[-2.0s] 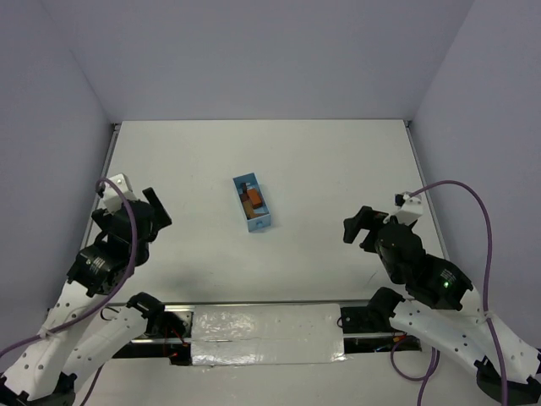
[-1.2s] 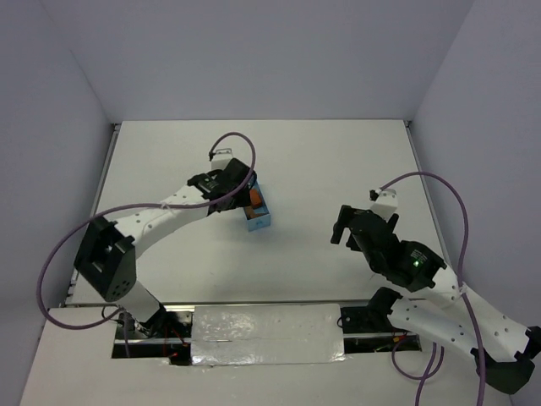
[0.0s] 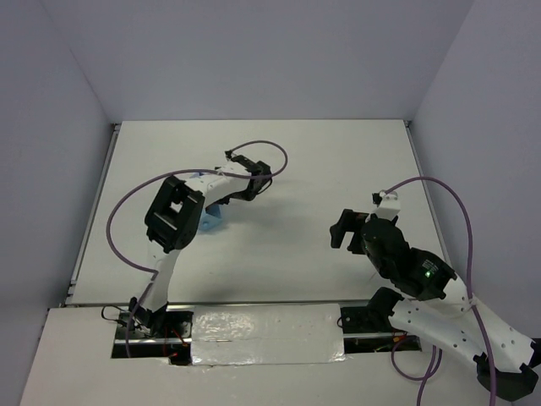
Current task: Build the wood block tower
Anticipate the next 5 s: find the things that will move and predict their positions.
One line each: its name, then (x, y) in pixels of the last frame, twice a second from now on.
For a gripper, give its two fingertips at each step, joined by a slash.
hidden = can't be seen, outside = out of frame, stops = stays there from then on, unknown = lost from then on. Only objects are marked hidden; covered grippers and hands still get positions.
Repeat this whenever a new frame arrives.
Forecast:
blue plastic box: (206, 206) (211, 209) (212, 211) (212, 211) (212, 211) (211, 211) (211, 211) (207, 210) (196, 210) (187, 205) (182, 180)
robot's left gripper: (197, 196)/(197, 196) (210, 201)/(214, 205) (206, 198)/(223, 210) (190, 192)/(219, 196) (199, 198)/(225, 201) (196, 193)/(223, 196) (196, 198)/(223, 202) (195, 200)/(217, 204) (186, 193)/(209, 199) (173, 192)/(196, 200) (159, 176)/(180, 168)
robot's right gripper: (332, 228)/(361, 230) (331, 228)/(360, 230) (330, 228)/(359, 230) (327, 230)/(356, 231) (324, 232)/(353, 231) (323, 233)/(352, 231) stops

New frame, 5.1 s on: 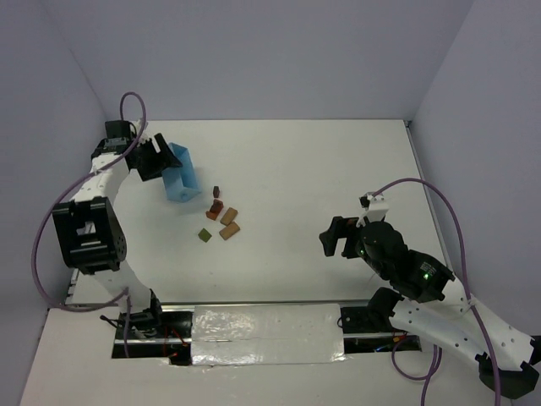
blue plastic box: (180, 173) (180, 168) (171, 170) (168, 162) (169, 149) stops
robot's left gripper: (164, 174)/(181, 165) (164, 172)/(180, 159) (151, 181)/(172, 170) (154, 153)/(154, 153) (155, 147)/(162, 147) (128, 127)/(155, 125) (102, 161)/(134, 148) (138, 209)/(166, 200) (143, 208)/(172, 200) (147, 208)/(174, 201) (151, 207)/(178, 201)
robot's right gripper: (321, 235)/(349, 232) (319, 236)/(347, 232) (317, 237)/(345, 233) (314, 239)/(342, 234) (312, 242)/(340, 236) (310, 243)/(338, 236) (275, 232)/(303, 225) (223, 233)/(246, 218) (218, 239)/(237, 225) (234, 239)/(249, 229) (301, 209)/(318, 206)

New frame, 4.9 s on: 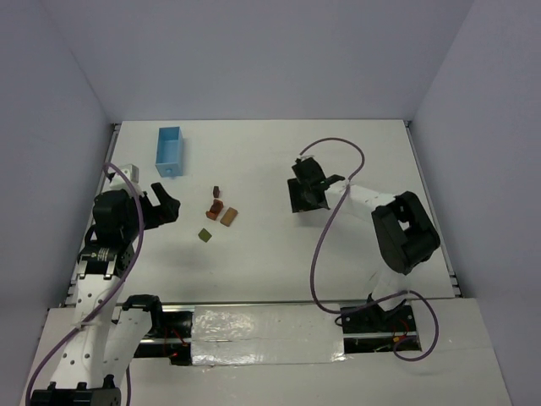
small reddish-brown block: (216, 208) (216, 208) (216, 208) (216, 208) (216, 208) (216, 208) hidden (219, 222) hidden hidden (228, 219)
robot's left gripper: (150, 207)/(178, 201) (155, 207)/(182, 202) (155, 207)/(182, 202) (156, 207)/(183, 202) (158, 207)/(185, 203) (159, 208)/(186, 203) (161, 209)/(187, 203) (206, 226)/(221, 216) (222, 223)/(230, 216) (227, 220)/(232, 217) (227, 217)/(230, 213)
robot's right gripper: (296, 208)/(314, 205) (305, 207)/(330, 204) (253, 198)/(275, 190) (221, 208)/(234, 201) (208, 206)/(220, 199) (211, 207)/(218, 203) (218, 215)/(224, 210) (222, 222)/(228, 213) (222, 224)/(227, 214) (219, 228)/(229, 211) (226, 241)/(239, 217)

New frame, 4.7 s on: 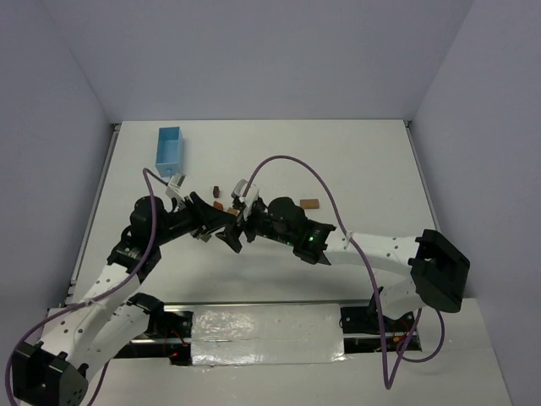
robot's right gripper: (216, 233)/(232, 207) (230, 240)/(241, 218) (224, 232)/(234, 210) (224, 225)/(229, 214) (221, 223)/(226, 212) (219, 225)/(226, 209) (220, 224)/(228, 208) (223, 228)/(231, 213) (224, 226)/(231, 211) stops

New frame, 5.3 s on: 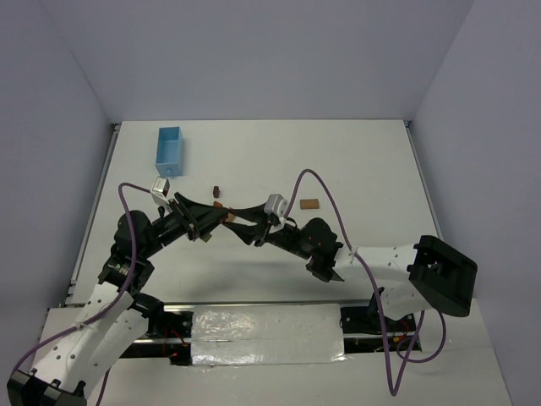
small reddish-brown block: (226, 217) (229, 218) hidden hidden hidden (305, 200) stops
robot's left gripper: (227, 215)/(227, 209) (225, 221)/(228, 206) (159, 193)/(179, 179) (154, 210)/(184, 206) (161, 211)/(191, 209) (164, 212)/(193, 211) stops
robot's right gripper: (223, 221)/(227, 211) (221, 222)/(226, 212) (267, 206)/(275, 202) (297, 198)/(306, 197) (302, 203)/(310, 202) (303, 201)/(311, 200) (303, 201)/(311, 200) (300, 202)/(312, 201) (301, 204)/(311, 203) (301, 204)/(311, 203) (296, 204)/(316, 203)

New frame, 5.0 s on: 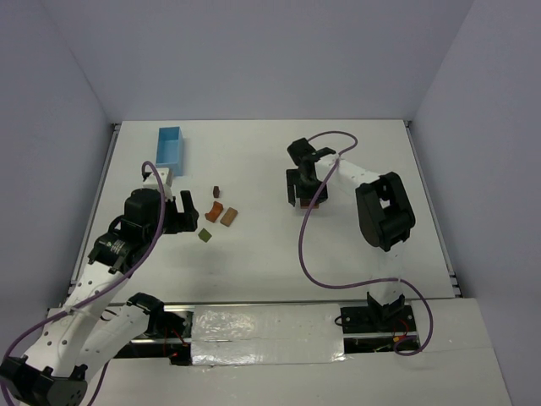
small dark brown block: (216, 192) (216, 192) (216, 192) (216, 192) (217, 192) (231, 197) (260, 216) (263, 230) stops
robot's left gripper: (168, 213)/(197, 213) (173, 213)/(202, 213) (205, 181)/(224, 183) (207, 185)/(220, 186) (212, 191)/(218, 191) (231, 183)/(236, 183) (264, 229)/(266, 229) (263, 230)/(266, 230) (262, 229)/(264, 229) (258, 229)/(266, 230) (205, 185)/(230, 183)
robot's right gripper: (296, 204)/(316, 203) (271, 193)/(299, 187) (287, 214)/(314, 208) (293, 222)/(319, 215) (292, 224)/(318, 216) (290, 232)/(312, 218) (269, 247)/(285, 219) (259, 250)/(270, 226) (259, 237)/(264, 225) (257, 237)/(263, 225) (278, 213)/(287, 206)

